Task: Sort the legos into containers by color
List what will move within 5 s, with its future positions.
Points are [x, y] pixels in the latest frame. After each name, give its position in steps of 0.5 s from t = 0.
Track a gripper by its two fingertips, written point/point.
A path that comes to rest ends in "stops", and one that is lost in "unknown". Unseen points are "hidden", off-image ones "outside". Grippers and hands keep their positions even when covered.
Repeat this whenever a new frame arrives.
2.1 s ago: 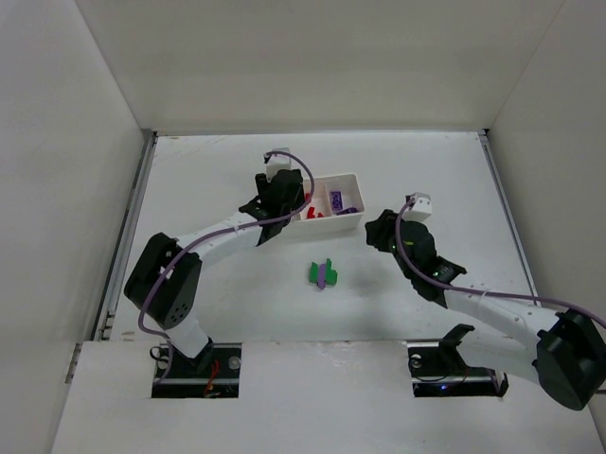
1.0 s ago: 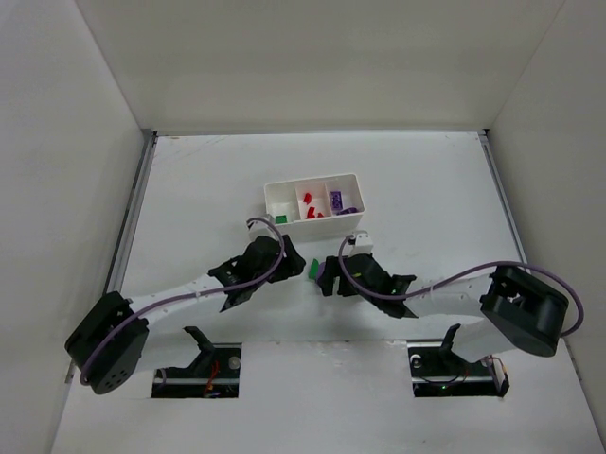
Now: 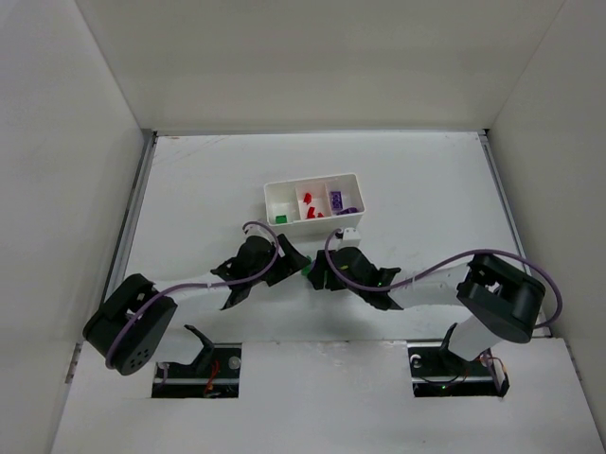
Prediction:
green square lego brick: [307, 269] [307, 270] [302, 271] [300, 272] [298, 268] [294, 258] [286, 253] stops
purple rounded lego piece: [314, 271] [314, 270] [310, 273] [309, 273] [306, 269] [303, 259] [293, 254] [292, 261] stops
long green lego brick: hidden hidden [316, 264] [314, 265] [311, 260] [307, 250] [299, 244] [298, 250] stops
robot's left gripper: [291, 270]/[308, 261] [294, 272]/[312, 262] [303, 269]/[317, 260] [306, 269]/[314, 261] [303, 265]/[308, 258] [296, 251]/[299, 245] [286, 241]/[289, 236] [287, 250]/[289, 245] [292, 252]/[294, 247] [291, 251]/[293, 247] [296, 258]/[299, 253]
robot's right gripper: [310, 275]/[329, 273] [311, 274]/[329, 271] [307, 275]/[324, 271] [306, 276]/[322, 273] [302, 273]/[319, 270] [305, 270]/[325, 265] [309, 256]/[320, 253] [309, 258]/[319, 256] [305, 262]/[313, 261] [303, 258]/[306, 258] [302, 259]/[304, 260]

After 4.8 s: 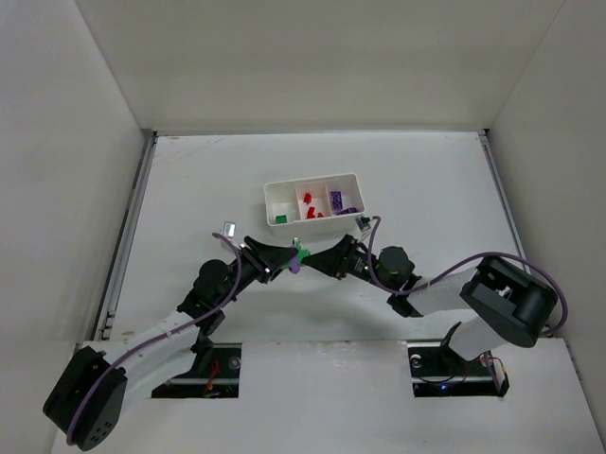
green square lego brick: [287, 260] [284, 253] [281, 251] [277, 249] [279, 247] [284, 246] [287, 245] hidden [295, 264] stops
purple rounded lego piece: [294, 262] [293, 258] [289, 255] [286, 251] [287, 250] [292, 248] [296, 254] [299, 275] [294, 277] stops
long green lego brick: [298, 252] [298, 251] [299, 248] [301, 245] [300, 245] [300, 251] [307, 259] [318, 265] [321, 266] [318, 260] [313, 263]
small green lego brick: [305, 255] [304, 255] [306, 252] [308, 249] [307, 249] [307, 254] [314, 259] [325, 265] [328, 265] [326, 259] [319, 262]
robot's left gripper: [293, 254]/[296, 249] [295, 256]/[298, 252] [287, 252]/[290, 248] [284, 253]/[288, 249] [291, 248]/[294, 244] [294, 246]/[298, 242] [297, 245]/[304, 242] [298, 271]/[308, 269] [286, 264]/[309, 262] [292, 256]/[306, 247] [300, 262]/[309, 254]
robot's right gripper: [303, 258]/[305, 259] [301, 258]/[304, 259] [313, 249]/[315, 249] [308, 246]/[313, 246] [304, 253]/[310, 253] [304, 255]/[309, 255] [309, 261]/[316, 260] [325, 265]/[333, 264] [327, 263]/[335, 262] [324, 257]/[332, 255] [316, 260]/[325, 257]

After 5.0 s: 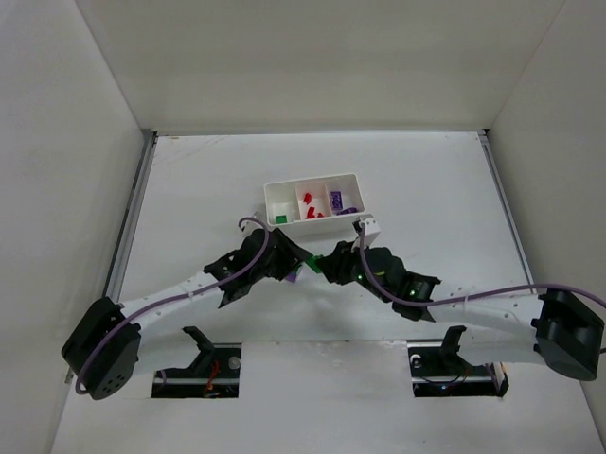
long green lego brick: [312, 263] [305, 265] [302, 260] [300, 261] [299, 263] [293, 268] [278, 262] [273, 253] [272, 226] hidden hidden
small green lego brick: [319, 262] [312, 265] [309, 261] [307, 261] [306, 263] [320, 246] [293, 220] [279, 211] [277, 209] [277, 209] hidden
robot's left gripper: [300, 262]/[309, 254] [301, 256]/[305, 252] [301, 250]/[304, 246] [300, 250]/[303, 247] [298, 250]/[302, 247] [290, 254]/[293, 252] [267, 245]/[270, 242] [262, 246]/[266, 243] [262, 208]/[266, 205] [254, 186]/[259, 184] [264, 185]/[269, 184]
robot's right gripper: [316, 260]/[325, 257] [308, 265]/[317, 262] [300, 268]/[313, 265] [297, 267]/[316, 261] [304, 264]/[312, 262] [321, 243]/[328, 242] [286, 218]/[295, 217] [276, 210]/[296, 207] [321, 223]/[326, 223] [344, 234]/[351, 233] [339, 245]/[351, 244]

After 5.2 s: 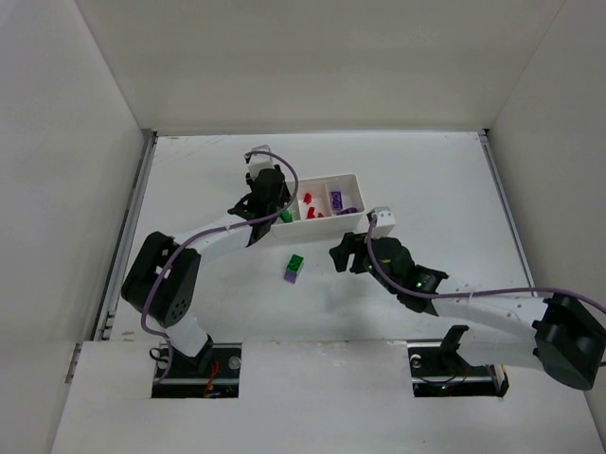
green square lego brick: [295, 264] [295, 264] hidden hidden hidden [302, 238] [296, 236] [290, 234] [297, 230] [300, 216] [290, 200]
purple rounded lego piece: [291, 275] [291, 275] [291, 275] [291, 275] hidden [296, 248] [289, 243] [281, 239] [272, 236] [256, 233] [252, 230]
robot's left gripper: [270, 187]/[282, 184] [253, 196]/[271, 189] [235, 237]/[251, 229] [235, 250]/[251, 242] [246, 255]/[263, 246] [269, 242]/[275, 233] [281, 243]/[284, 235] [280, 237]/[281, 232] [281, 239]/[282, 235] [248, 230]/[251, 225] [249, 229]/[254, 224]
robot's right gripper: [330, 250]/[352, 246] [291, 267]/[315, 258] [286, 261]/[309, 257] [289, 265]/[303, 263] [297, 261]/[309, 260] [296, 241]/[304, 241] [290, 232]/[295, 235] [285, 233]/[288, 237] [290, 235]/[292, 239] [297, 220]/[301, 224] [281, 197]/[289, 199]

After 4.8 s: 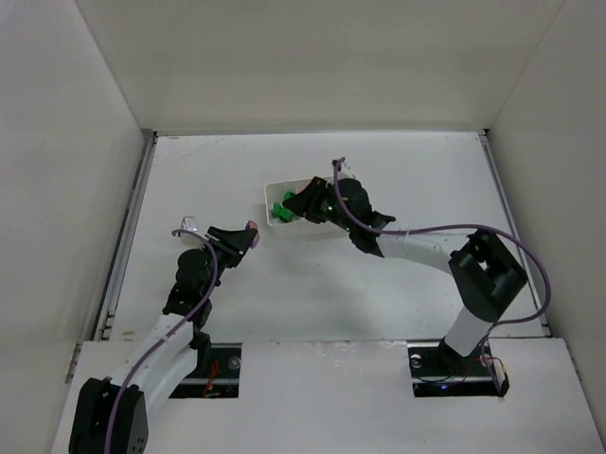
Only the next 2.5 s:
purple rounded lego piece: [252, 235] [253, 224] [285, 210] [334, 185] hidden [341, 196]
robot's left gripper: [249, 234]/[254, 229] [250, 225]/[255, 220] [281, 212]/[288, 208] [329, 186]/[339, 184] [336, 188]/[356, 187] [312, 180]/[347, 178]
robot's right gripper: [285, 203]/[292, 205] [282, 199]/[295, 202] [318, 206]/[323, 207] [384, 228]/[387, 229] [383, 230]/[394, 235] [384, 229]/[396, 234]

